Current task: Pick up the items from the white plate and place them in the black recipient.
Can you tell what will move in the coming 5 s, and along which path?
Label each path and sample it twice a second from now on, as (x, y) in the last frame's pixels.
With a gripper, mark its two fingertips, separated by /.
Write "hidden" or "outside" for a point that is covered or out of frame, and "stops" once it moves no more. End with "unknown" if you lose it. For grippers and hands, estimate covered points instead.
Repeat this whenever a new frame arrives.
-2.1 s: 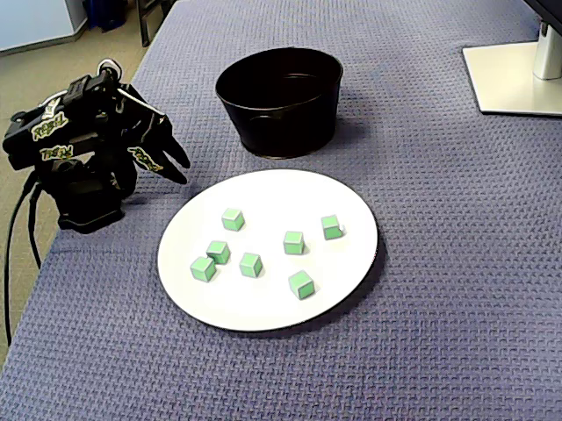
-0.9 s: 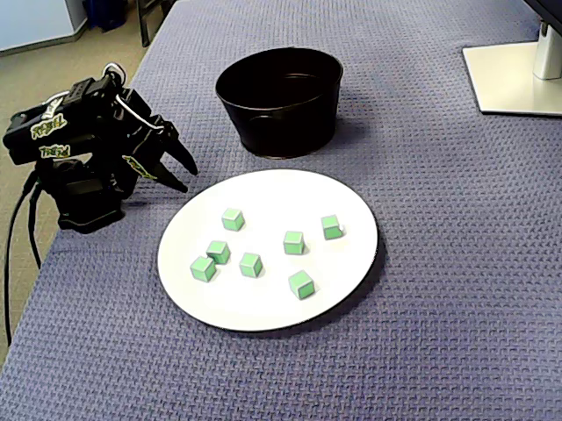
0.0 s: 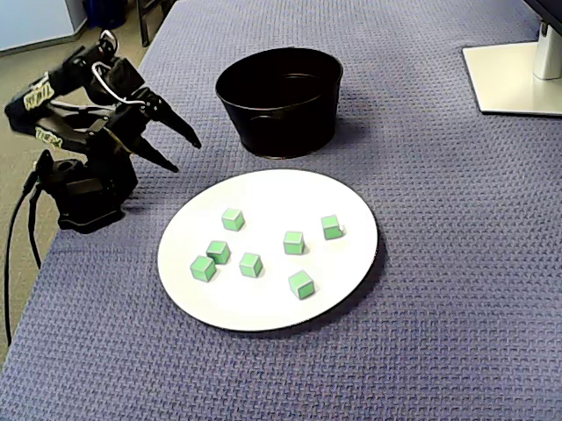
green cube: (233, 219) (233, 219) (233, 219) (249, 151) (265, 82) (278, 87) hidden hidden hidden hidden hidden
green cube: (218, 253) (218, 253) (218, 253) (218, 253) (218, 253) (218, 253) (218, 253) (218, 253) (218, 253) (217, 252) (229, 201)
gripper: (178, 175)/(190, 164) (175, 214)/(195, 210) (215, 220)/(229, 222) (222, 227)/(225, 228) (246, 134)/(249, 132) (281, 94)/(283, 92) (240, 84)/(274, 63) (195, 220)/(227, 230) (195, 248)/(225, 253) (205, 253)/(220, 254) (202, 245)/(205, 245)

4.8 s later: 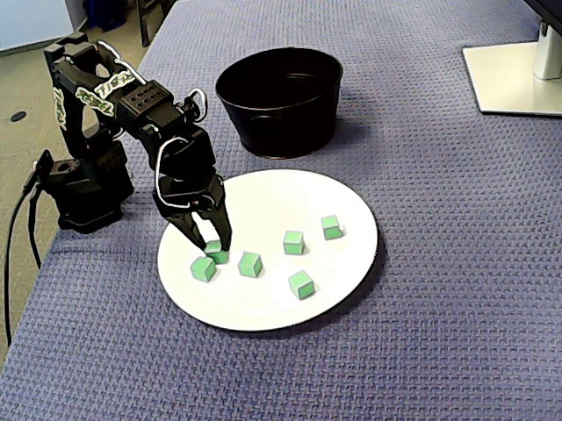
green cube: (217, 252) (248, 124) (276, 96) hidden hidden hidden hidden hidden hidden hidden hidden
gripper: (206, 253)/(209, 253) (236, 128)/(239, 127) (269, 98)/(273, 96) (222, 128)/(257, 103) (185, 253)/(219, 226) (193, 284)/(226, 257) (199, 293)/(202, 291) (234, 152)/(237, 150) (283, 74)/(285, 73) (273, 90)/(308, 70) (245, 170)/(288, 169)

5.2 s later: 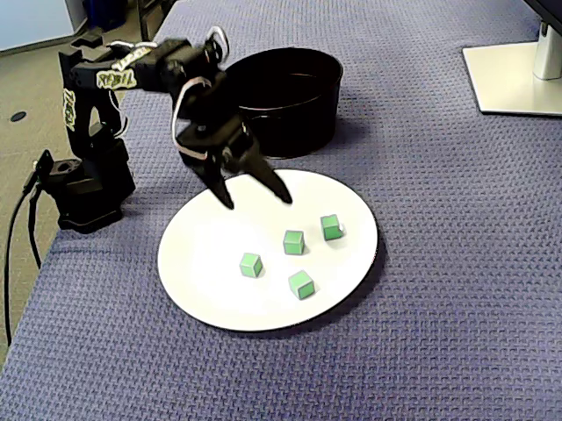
green cube: (250, 265) (250, 265) (250, 265) (239, 258) (269, 35) (289, 43) hidden (301, 109) stops
green cube: (293, 243) (293, 243) (293, 243) (293, 243) (293, 243) (293, 243) (293, 243) (293, 243) (293, 243) (291, 243) (287, 221)
gripper: (231, 209)/(272, 220) (217, 255)/(251, 269) (225, 268)/(240, 273) (225, 263)/(228, 264) (259, 40)/(262, 36) (291, 88)/(293, 86) (277, 98)/(312, 75) (255, 203)/(295, 202) (267, 242)/(304, 245) (273, 250)/(298, 252) (279, 250)/(282, 250)

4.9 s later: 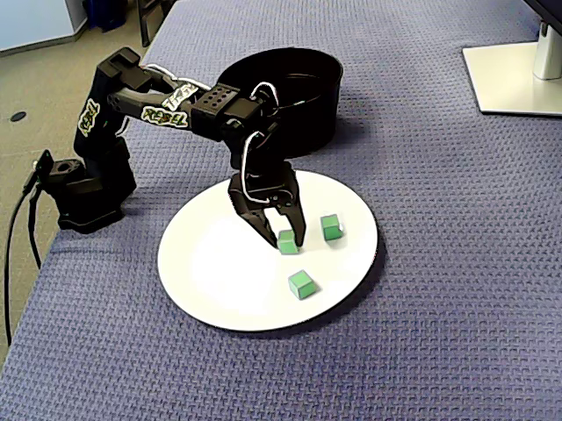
green cube: (288, 242) (284, 138) (280, 33) hidden hidden hidden hidden hidden (281, 110) stops
green cube: (331, 227) (331, 227) (331, 227) (331, 227) (331, 227) (331, 227) (331, 227) (322, 228) (296, 103) (272, 54) (259, 101)
gripper: (279, 249)/(284, 250) (262, 170)/(265, 169) (280, 46)/(282, 44) (266, 86)/(289, 61) (275, 174)/(316, 162) (297, 235)/(332, 230) (311, 238)/(338, 233) (314, 235)/(317, 235) (296, 122)/(299, 120) (249, 69)/(251, 67) (241, 85)/(269, 64)

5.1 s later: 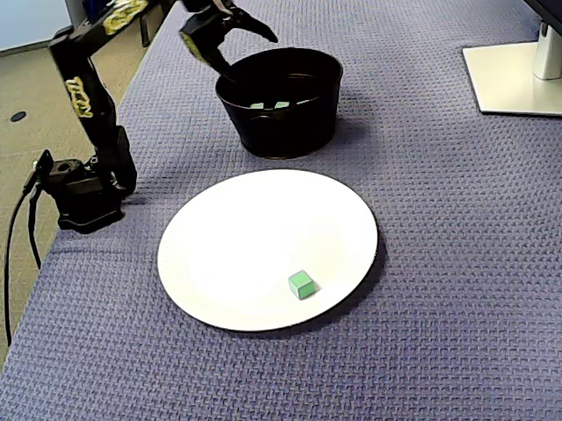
green cube: (301, 285) (301, 285) (301, 285) (301, 285) (294, 278) (284, 226) (284, 50) (284, 60) (284, 106) stops
gripper: (241, 87)/(275, 63) (209, 234)/(255, 211) (246, 315)/(288, 293) (279, 313)/(313, 293) (292, 308)/(297, 305) (276, 266)/(280, 264) (285, 33)/(287, 30) (284, 73)/(286, 71) (270, 90)/(290, 72) (263, 91)/(282, 63) (231, 152)/(244, 128)

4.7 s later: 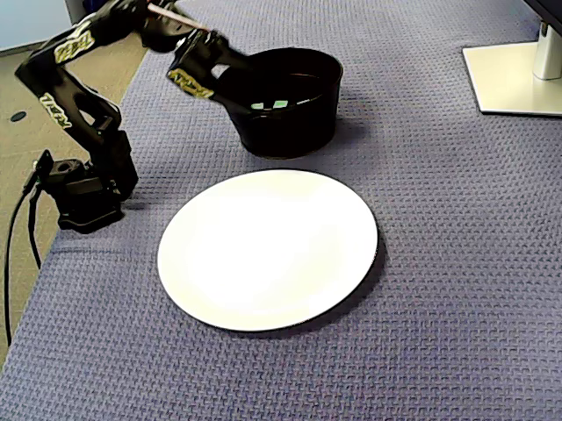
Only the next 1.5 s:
gripper: (253, 113)/(268, 87) (222, 170)/(234, 148) (201, 197)/(209, 184) (172, 205)/(180, 195)

